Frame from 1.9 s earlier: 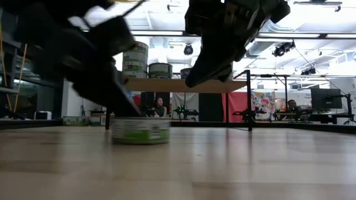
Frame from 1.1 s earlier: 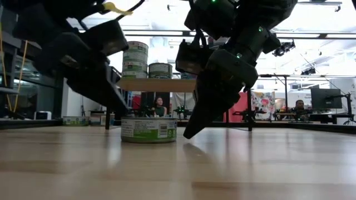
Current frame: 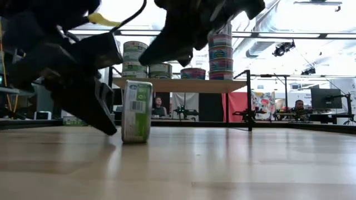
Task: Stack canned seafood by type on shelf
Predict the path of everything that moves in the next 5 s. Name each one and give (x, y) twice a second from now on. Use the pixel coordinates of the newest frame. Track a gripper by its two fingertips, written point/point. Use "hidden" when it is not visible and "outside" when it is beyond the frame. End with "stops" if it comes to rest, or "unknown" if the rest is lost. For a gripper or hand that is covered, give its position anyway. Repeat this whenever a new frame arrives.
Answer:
green-label tuna can: (137, 112) (137, 112) (141, 113) (147, 112) (147, 112) (147, 112) (147, 112) (149, 108) (146, 64) (133, 7) (137, 32)
robot's left gripper: (114, 132)/(114, 132) (115, 109)/(115, 109) (139, 113)/(139, 113) (148, 105)/(148, 105) (129, 50)/(129, 47) (142, 21)/outside (143, 82)/(157, 68) (143, 100)/(154, 93) (141, 22)/(143, 19) outside/(127, 2) (135, 28)/(133, 31)
robot's right gripper: (141, 67)/(141, 67) (182, 95)/(182, 95) (152, 95)/(152, 95) (135, 90)/(135, 90) (187, 63)/(187, 63) (243, 77)/(243, 77) (256, 78)/(256, 78) (256, 78)/(256, 78) (254, 77)/(254, 77) (247, 74)/(247, 74) (244, 73)/(244, 73)

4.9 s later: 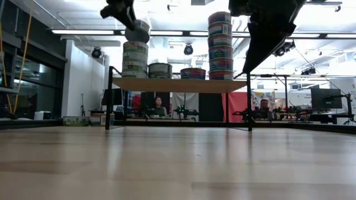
green-label tuna can: (137, 32) (136, 36) (136, 38) stops
robot's left gripper: (135, 24)/(133, 28) (134, 30)/(132, 34) (134, 29)/(130, 35) (132, 23)/(130, 27) outside outside (123, 14)/(123, 14) (101, 68)/(101, 68) (93, 72)/(93, 72) (114, 87)/(114, 87) (110, 122)/(110, 122)
robot's right gripper: (244, 73)/(244, 73) (244, 73)/(244, 73) (244, 73)/(244, 73) (243, 73)/(243, 73) (323, 57)/(323, 57) outside outside outside (153, 122)/(153, 122) (179, 118)/(179, 118) (158, 133)/(158, 133)

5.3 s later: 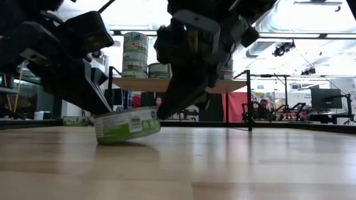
green-label tuna can: (127, 126) (122, 111) (116, 112) (124, 112) (137, 112) (136, 112) (136, 112) (136, 112) (120, 106) (109, 86) hidden
robot's left gripper: (102, 131)/(102, 131) (102, 131)/(102, 131) (87, 130)/(87, 130) (112, 109)/(112, 109) (137, 112)/(137, 112) (132, 89)/(132, 89) (130, 62)/(125, 56) (139, 89)/(123, 82) (136, 116)/(119, 114) (122, 81)/(115, 77) outside
robot's right gripper: (157, 117)/(157, 117) (139, 88)/(139, 88) (141, 76)/(141, 76) (146, 111)/(146, 111) (131, 107)/(131, 107) (140, 94)/(140, 94) (196, 87)/(196, 87) (266, 78)/(266, 78) (272, 79)/(272, 79) (273, 79)/(273, 79) (263, 74)/(263, 74)

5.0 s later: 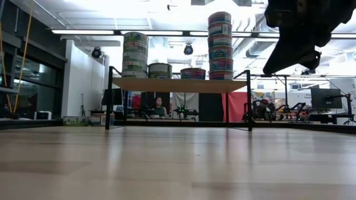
green-label tuna can: hidden (139, 19) (136, 23) (135, 26) (135, 27) (135, 29) stops
robot's left gripper: outside (135, 21)/(139, 15) (131, 28)/(137, 21) (130, 29)/(136, 22) (127, 32)/(136, 23) (125, 35)/(136, 23) (124, 36)/(135, 26) (126, 35)/(137, 24) (123, 24)/(133, 14) (92, 20)/(98, 8) (47, 74)/(47, 81)
robot's right gripper: (263, 74)/(263, 74) (254, 70)/(254, 70) (255, 70)/(255, 70) (255, 70)/(255, 70) (254, 70)/(254, 70) (254, 69)/(254, 69) (253, 69)/(253, 69) (247, 72)/(247, 72) (247, 73)/(247, 73) (250, 76)/(250, 76) (245, 81)/(245, 81)

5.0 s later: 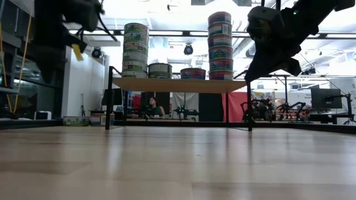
green-label tuna can: (76, 121) (76, 121) (76, 121) (76, 121) (76, 121) (76, 121) (69, 121) (62, 122) (55, 122) (34, 123) (14, 124)
robot's left gripper: (47, 74)/(47, 81) (48, 77)/(62, 84) (49, 89)/(69, 94) (70, 100)/(79, 100) (76, 112)/(76, 112) (69, 116)/(69, 116) (61, 120)/(61, 120) (52, 120)/(52, 120) (43, 120)/(43, 120) (23, 119)/(23, 119) outside
robot's right gripper: (245, 81)/(245, 81) (250, 83)/(250, 83) (257, 84)/(257, 84) (259, 83)/(259, 83) (258, 83)/(258, 83) (256, 82)/(256, 82) (244, 72)/(244, 72) (239, 68)/(239, 68) stops

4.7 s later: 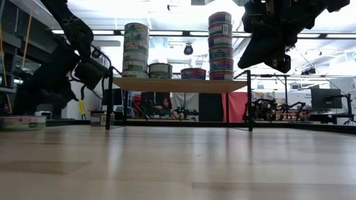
green-label tuna can: (23, 123) (8, 124) (9, 124) (14, 125) (52, 127) (140, 132) (192, 134) (190, 134) (175, 134) (160, 134) (155, 134)
robot's left gripper: (9, 118)/(9, 118) outside outside outside (45, 121)/(45, 121) (157, 117)/(157, 117) (158, 36)/(158, 36) (166, 104)/(166, 104) (153, 126)/(153, 126) (131, 75)/(131, 75) (106, 117)/(106, 117)
robot's right gripper: (238, 68)/(238, 68) (238, 68)/(238, 68) (236, 69)/(236, 69) (237, 69)/(237, 69) (234, 66)/(234, 66) (255, 52)/(255, 52) (296, 73)/(296, 73) (229, 125)/(229, 125) (202, 111)/(202, 111) (202, 107)/(202, 107) (196, 136)/(196, 136)

